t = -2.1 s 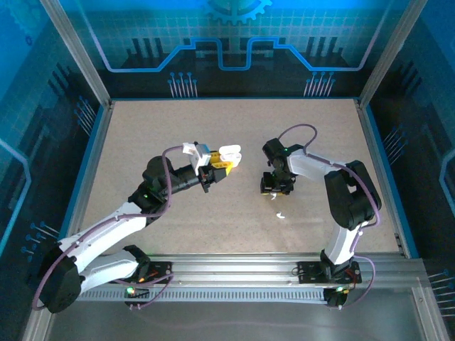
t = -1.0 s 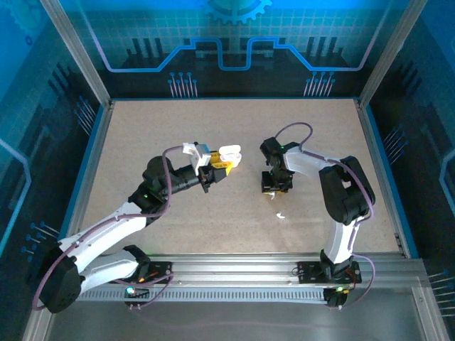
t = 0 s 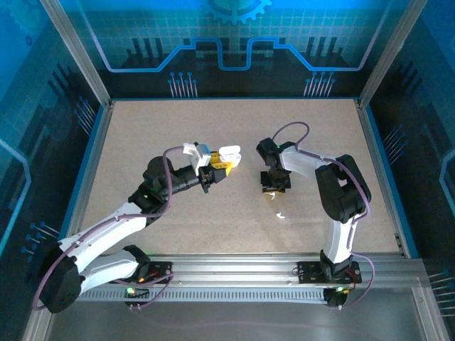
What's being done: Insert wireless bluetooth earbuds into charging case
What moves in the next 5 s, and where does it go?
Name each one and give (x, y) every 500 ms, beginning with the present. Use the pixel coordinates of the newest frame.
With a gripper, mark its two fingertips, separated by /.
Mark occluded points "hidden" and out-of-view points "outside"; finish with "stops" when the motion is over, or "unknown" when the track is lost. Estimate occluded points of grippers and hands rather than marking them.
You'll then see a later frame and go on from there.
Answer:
white charging case: (230, 156) (230, 156) (230, 156) (230, 156) (230, 156) (234, 158) (238, 160) (238, 159) stops
white earbud: (273, 195) (273, 195) hidden hidden hidden hidden hidden hidden (240, 151) (239, 153) (241, 156)
robot's left gripper: (228, 157)/(231, 161) (228, 157)/(231, 161) (228, 157)/(231, 161) (228, 157)/(231, 161) (227, 156)/(230, 161) (233, 159)/(236, 164) (236, 160)/(239, 165) (236, 159)/(239, 163) stops
robot's right gripper: (270, 190)/(277, 191) (270, 191)/(277, 191) (270, 192)/(277, 192) (271, 191)/(275, 192) (273, 176)/(278, 176) (266, 142)/(272, 141) (250, 144)/(256, 141) (245, 146)/(251, 143) (243, 150)/(248, 147) (237, 154)/(249, 147) (246, 145)/(262, 138)

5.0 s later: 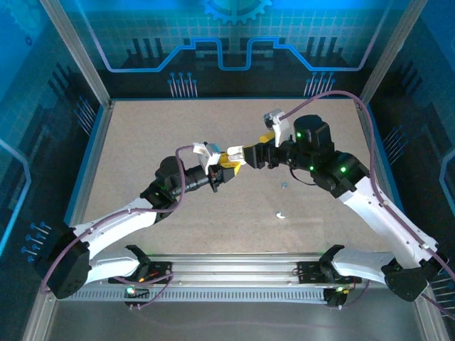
robot's right gripper: (246, 145)/(262, 138) (290, 156)/(304, 161) (279, 202)/(293, 207) (278, 208)/(291, 213) (274, 210)/(287, 216) (275, 207)/(288, 211) (274, 210)/(286, 213) (273, 214)/(285, 217) (271, 206)/(283, 206) (273, 210)/(283, 209) (275, 211)/(283, 210)

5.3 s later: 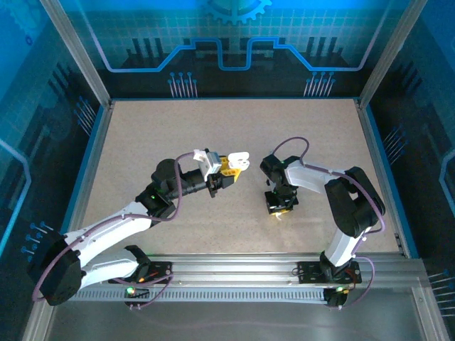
white charging case: (239, 162) (239, 162) (238, 162) (239, 157) (246, 154) (251, 152) (251, 150) (251, 149) (252, 150) (254, 157) (257, 164)
white earbud: (244, 163) (244, 163) (243, 163) (244, 157) (251, 154) hidden hidden hidden hidden hidden (262, 164)
white earbud: (278, 216) (278, 216) (278, 216) hidden hidden hidden hidden hidden hidden hidden (254, 168)
robot's left gripper: (236, 161)/(240, 168) (236, 162)/(240, 168) (236, 162)/(239, 169) (235, 157)/(239, 162) (244, 155)/(248, 160) (251, 151)/(256, 156) (251, 150)/(256, 155) (250, 150)/(256, 154) (250, 149)/(256, 153) (253, 157)/(258, 162) (255, 164)/(259, 171)
robot's right gripper: (275, 212)/(283, 211) (276, 212)/(283, 212) (276, 212)/(282, 211) (272, 181)/(279, 181) (268, 138)/(274, 139) (255, 140)/(260, 141) (250, 143)/(256, 143) (249, 145)/(256, 145) (247, 143)/(259, 142) (269, 130)/(284, 131) (256, 137)/(271, 140)

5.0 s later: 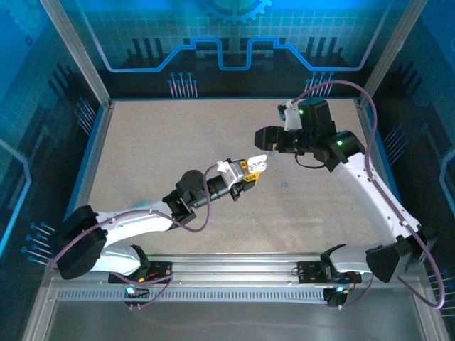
white charging case: (257, 164) (257, 165) (256, 165) (254, 164) (248, 166) (242, 173) (235, 176) (229, 177) stops
robot's left gripper: (255, 164)/(259, 171) (254, 164)/(259, 171) (253, 163)/(257, 170) (251, 161)/(255, 167) (244, 161)/(249, 165) (241, 170)/(246, 171) (229, 181)/(234, 180) (224, 180)/(232, 177) (204, 173)/(220, 170) (141, 195)/(164, 184) (127, 210)/(148, 195)
robot's right gripper: (257, 136)/(271, 139) (254, 146)/(266, 149) (254, 147)/(266, 149) (256, 148)/(268, 150) (285, 148)/(299, 154) (284, 151)/(297, 158) (282, 152)/(294, 160) (281, 151)/(293, 159) (280, 153)/(292, 160) (264, 157)/(277, 164) (245, 160)/(259, 166)

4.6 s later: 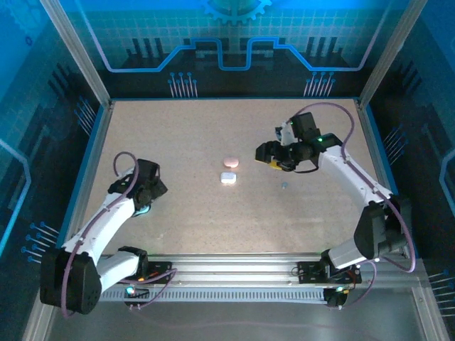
light blue charging case: (141, 207) (142, 207) (144, 206) (147, 206) (165, 206) (175, 207) (200, 205) (223, 203) stops
robot's left gripper: (132, 203)/(155, 189) (128, 213)/(149, 198) (133, 210)/(147, 199) (136, 208)/(147, 198) (157, 204)/(167, 196) (167, 207)/(176, 200) (210, 199)/(219, 193) (216, 204)/(228, 199) (204, 197)/(224, 188) (161, 182)/(181, 172) (155, 179)/(178, 171)
robot's right gripper: (257, 157)/(270, 163) (245, 160)/(259, 166) (245, 161)/(260, 166) (246, 162)/(261, 167) (246, 162)/(262, 167) (247, 162)/(263, 167) (258, 167)/(274, 172) (269, 168)/(285, 174) (255, 180)/(270, 180) (226, 209)/(239, 196) (220, 208)/(232, 196)

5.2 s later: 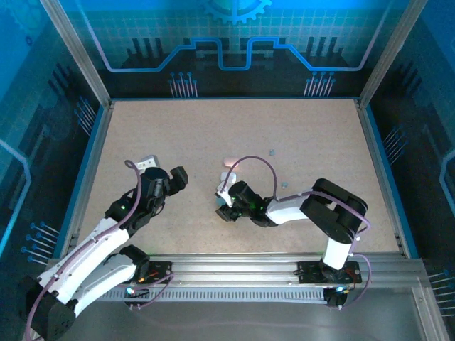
light blue charging case: (223, 203) (223, 205) (234, 176) (236, 175) (239, 169) (240, 162) stops
robot's left gripper: (155, 179)/(178, 171) (161, 176)/(183, 170) (201, 166)/(219, 168) (229, 169)/(237, 171) (236, 166)/(239, 166) (237, 157)/(239, 155) (237, 157)/(239, 155) (229, 155)/(236, 161) (231, 160)/(237, 176) (235, 160)/(239, 174) (236, 163)/(239, 171)
robot's right gripper: (220, 206)/(229, 197) (222, 209)/(228, 202) (233, 181)/(237, 172) (234, 179)/(237, 169) (237, 174)/(245, 157) (242, 166)/(250, 153) (242, 164)/(247, 154) (244, 164)/(246, 155) (243, 167)/(244, 159) stops

